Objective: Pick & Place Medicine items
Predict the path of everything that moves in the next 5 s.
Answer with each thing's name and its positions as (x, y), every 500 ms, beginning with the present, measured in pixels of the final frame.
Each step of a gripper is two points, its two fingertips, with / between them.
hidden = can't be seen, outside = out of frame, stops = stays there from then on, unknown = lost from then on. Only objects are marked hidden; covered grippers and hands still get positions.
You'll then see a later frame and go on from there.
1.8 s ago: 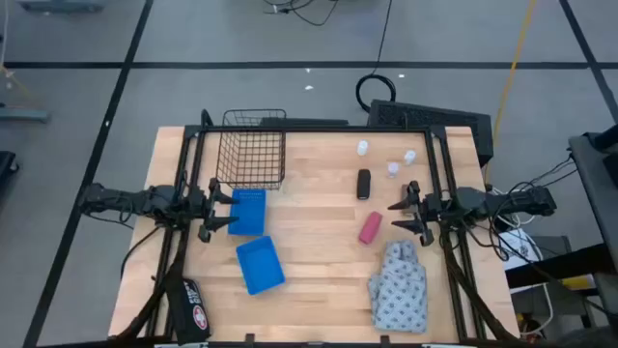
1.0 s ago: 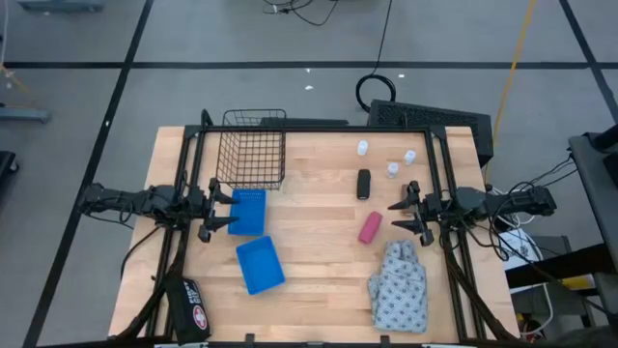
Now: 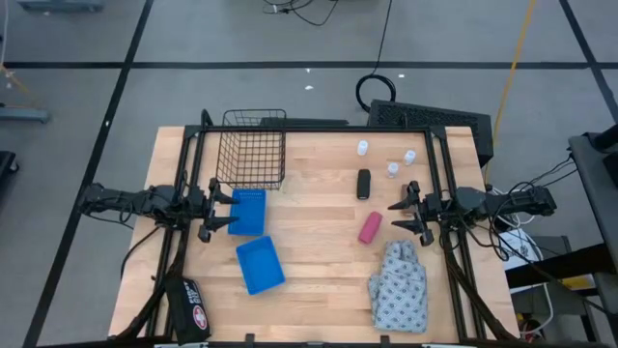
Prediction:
patterned light blue cloth: (399, 288) (399, 288) (399, 288) (399, 288) (399, 288) (399, 288) (399, 288) (399, 288) (399, 288) (401, 282) (404, 276)
robot's right gripper: (389, 225)/(386, 213) (389, 225)/(386, 213) (389, 225)/(386, 213) (389, 225)/(386, 213) (389, 225)/(386, 213) (389, 225)/(386, 213) (405, 211)/(397, 203) (419, 211)/(408, 200) (383, 307)/(372, 279) (393, 337)/(387, 312) (404, 325)/(402, 302)

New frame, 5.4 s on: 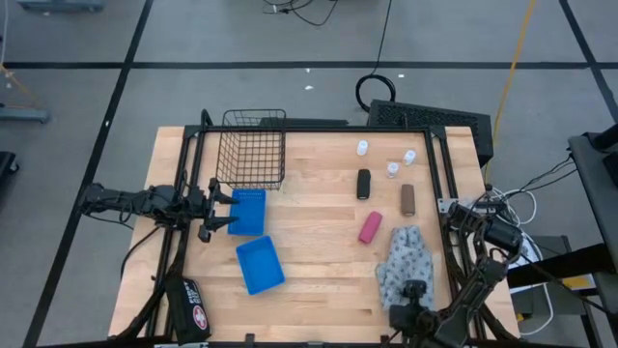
patterned light blue cloth: (406, 272) (392, 274) (378, 276) (365, 281) (351, 286) (338, 293) (327, 287) (321, 268) (320, 266) (315, 257) (309, 238)
pink bandage roll: (370, 227) (366, 224) (362, 222) (353, 216) (341, 210) stops
robot's left gripper: (242, 203)/(239, 219) (242, 203)/(239, 219) (242, 203)/(239, 219) (242, 203)/(239, 219) (242, 203)/(239, 219) (238, 197)/(233, 211) (238, 192)/(233, 205) (294, 226)/(289, 254) (321, 255)/(309, 282) (321, 263)/(307, 289) (327, 236)/(321, 264)
robot's right gripper: (407, 304)/(409, 285) (404, 290)/(405, 286) (392, 292)/(393, 287) (390, 299)/(390, 292) (376, 294)/(376, 288) (373, 313)/(372, 306) (351, 300)/(349, 294) (339, 272)/(339, 267) (338, 279)/(337, 274) (331, 261)/(330, 256) (328, 239)/(329, 233)

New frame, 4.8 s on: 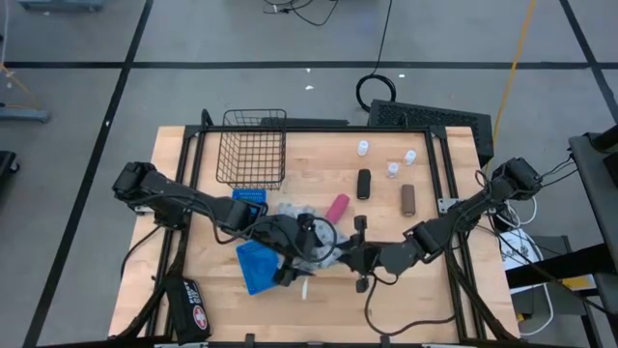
patterned light blue cloth: (309, 240) (310, 235) (310, 228) (309, 219) (265, 156) (267, 132) (259, 136) (255, 144) (256, 150) (253, 148) (248, 145)
robot's left gripper: (325, 250)/(315, 277) (327, 226)/(323, 254) (327, 233)/(323, 251) (322, 220)/(322, 226) (268, 141)/(271, 144) (270, 119)/(273, 119) (261, 122)/(264, 122) (255, 133)/(258, 132) (257, 138)/(263, 136) (249, 134)/(263, 131) (242, 122)/(256, 118)
robot's right gripper: (328, 247)/(328, 242) (330, 252)/(331, 246) (332, 260)/(332, 254) (350, 259)/(352, 240) (373, 242)/(376, 224) (386, 217)/(389, 204) stops

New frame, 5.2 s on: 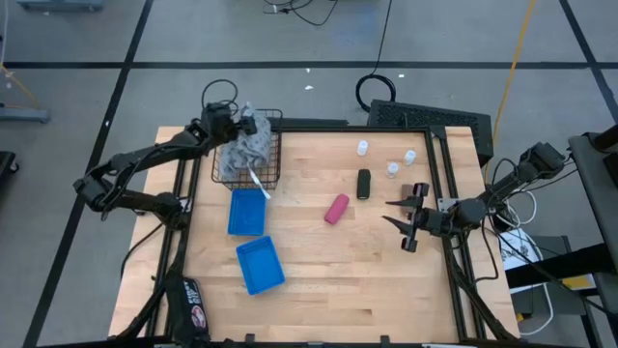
robot's left gripper: (239, 123)/(254, 121) (244, 123)/(260, 123) (238, 117)/(255, 119) (242, 131)/(259, 135) (245, 131)/(261, 135) (251, 131)/(259, 133) (242, 126)/(261, 131) (228, 105)/(242, 108) (211, 134)/(213, 152) (224, 161)/(224, 182) (231, 171)/(231, 193)
robot's right gripper: (384, 214)/(387, 203) (383, 215)/(386, 203) (383, 215)/(386, 204) (383, 215)/(386, 204) (383, 215)/(386, 204) (383, 216)/(385, 204) (383, 216)/(385, 204) (384, 207)/(387, 196) (393, 205)/(396, 194) (403, 209)/(406, 197) (407, 206)/(409, 194)

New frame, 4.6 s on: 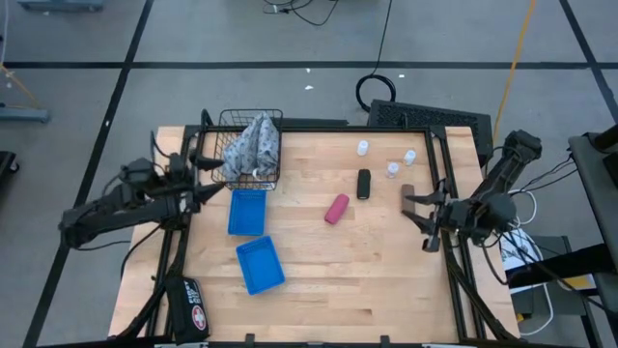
brown bandage roll: (408, 199) (408, 199) hidden hidden hidden (407, 198) (399, 197) (379, 196) (357, 203) (345, 213) (340, 215)
robot's left gripper: (228, 163)/(229, 184) (233, 172)/(233, 194) (233, 171)/(234, 192) (233, 172)/(234, 192) (233, 171)/(234, 193) (234, 172)/(236, 194) (234, 173)/(236, 194) (233, 170)/(235, 189) (246, 174)/(246, 191) (284, 186)/(283, 205) (321, 202)/(317, 224)
robot's right gripper: (404, 208)/(407, 197) (407, 206)/(409, 194) (391, 222)/(391, 211) (392, 200)/(399, 193) (407, 205)/(415, 200) (397, 210)/(410, 204) (394, 207)/(403, 203) (380, 209)/(381, 208) (359, 213)/(359, 211) (347, 219)/(347, 217) (344, 220)/(344, 217)

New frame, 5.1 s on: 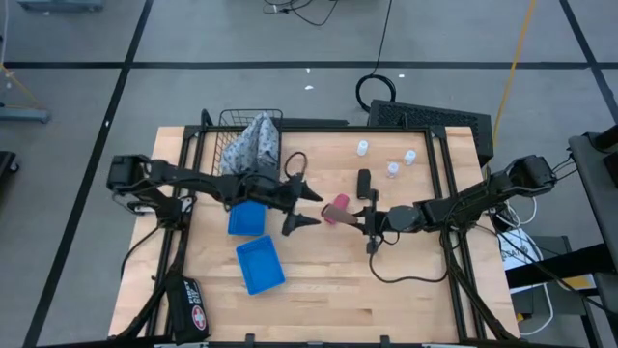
brown bandage roll: (340, 215) (340, 215) (340, 214) (341, 190) (336, 192) (335, 195) (335, 197) (334, 199) (334, 202) stops
robot's left gripper: (324, 202)/(321, 223) (336, 202)/(335, 223) (336, 208)/(336, 213) (333, 187)/(333, 190) (328, 190)/(327, 193) (327, 189)/(327, 192) (327, 190)/(327, 193) (320, 194)/(319, 204) (327, 187)/(324, 210) (339, 191)/(336, 215) (337, 201)/(336, 211)
robot's right gripper: (344, 220)/(344, 217) (343, 220)/(344, 217) (344, 221)/(344, 217) (355, 219)/(356, 210) (351, 198)/(353, 191) (347, 207)/(349, 189) (344, 200)/(345, 194) (344, 201)/(344, 199) (344, 205)/(344, 202) stops

